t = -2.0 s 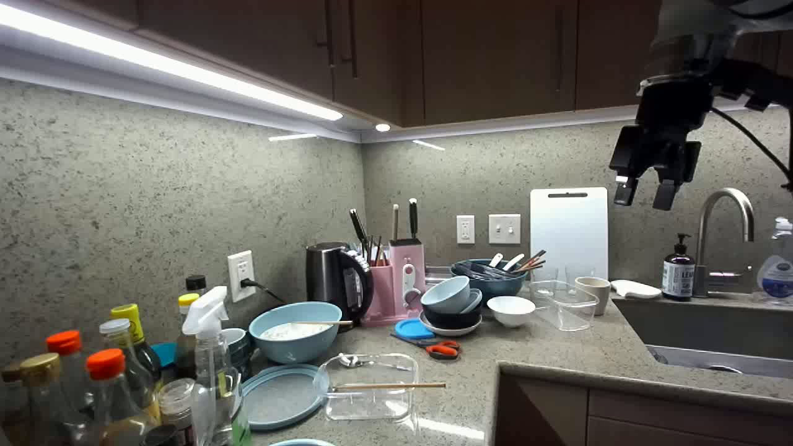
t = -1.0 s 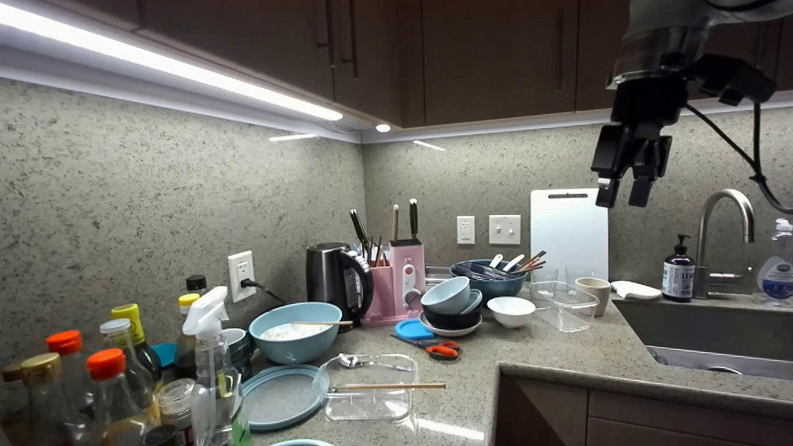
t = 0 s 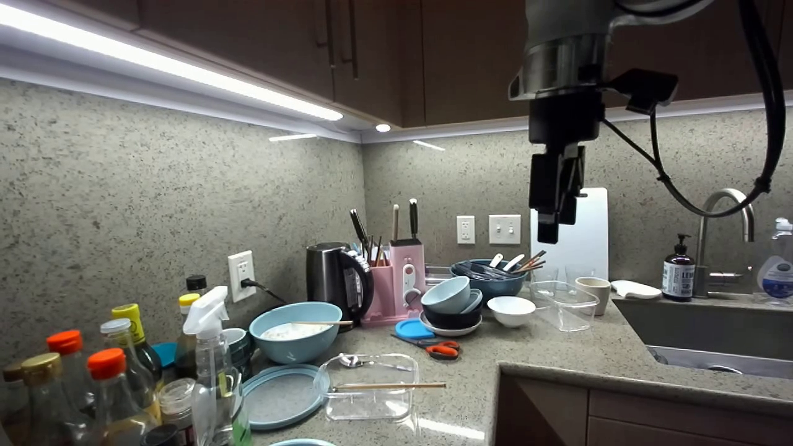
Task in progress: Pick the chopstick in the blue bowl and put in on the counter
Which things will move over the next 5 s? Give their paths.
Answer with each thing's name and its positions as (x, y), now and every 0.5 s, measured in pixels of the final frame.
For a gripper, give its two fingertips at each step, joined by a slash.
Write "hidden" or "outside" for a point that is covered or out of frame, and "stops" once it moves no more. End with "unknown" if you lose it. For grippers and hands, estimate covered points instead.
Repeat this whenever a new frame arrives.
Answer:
gripper: (567, 224)/(548, 241) (531, 214)/(517, 238) (448, 207)/(436, 238) (445, 210)/(430, 240) (430, 246)/(407, 275) (426, 254)/(403, 285) (412, 284)/(398, 315) (408, 295)/(401, 325) (387, 306)/(378, 337) (362, 308)/(346, 339) (361, 314)/(344, 345)

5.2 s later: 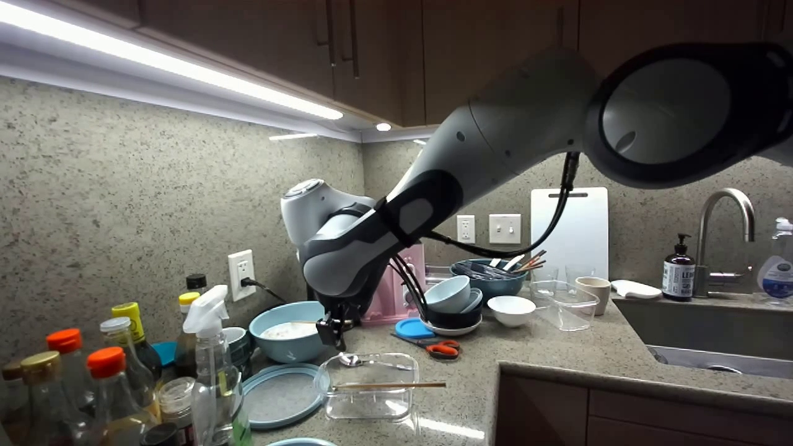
gripper: (356, 320)/(341, 348) (337, 333)/(331, 346) (330, 339)/(329, 341) (334, 327)/(333, 329) (361, 309)/(359, 311) (376, 301)/(372, 305) (372, 302)/(359, 317) (347, 305)/(317, 331) (348, 309)/(318, 335) (355, 320)/(333, 352) (351, 323)/(329, 355)

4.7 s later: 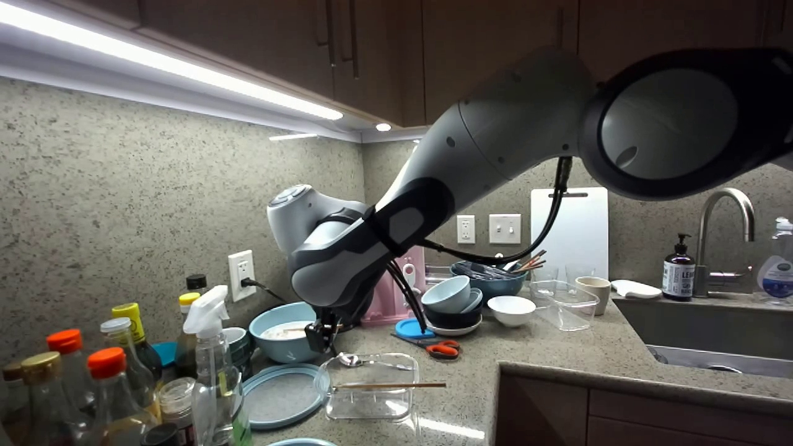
wooden chopstick: (310, 328) (307, 330) (305, 331) (303, 332) (303, 333) (303, 333) (302, 333) (302, 329) (314, 319) (335, 315) (342, 336)
gripper: (355, 321)/(333, 353) (340, 320)/(317, 351) (328, 329)/(314, 346) (329, 324)/(308, 349) (331, 323)/(306, 353) (328, 330)/(310, 349) (320, 337)/(316, 341) (318, 333)/(316, 335) (323, 321)/(321, 323) (357, 318)/(354, 320) (360, 321)/(357, 323)

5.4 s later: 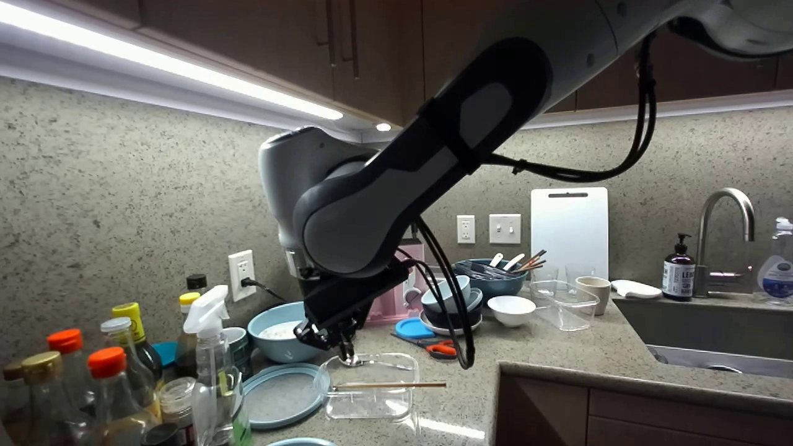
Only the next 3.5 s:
wooden chopstick: (347, 352) (346, 370) (346, 389) (339, 393) (343, 368) (347, 351) hidden hidden
gripper: (348, 353)/(344, 355) (357, 348)/(353, 351) (350, 387)/(346, 391) (332, 362)/(328, 366) (334, 314)/(330, 316) (348, 322)/(333, 331) (369, 347)/(325, 374) (377, 373)/(318, 406)

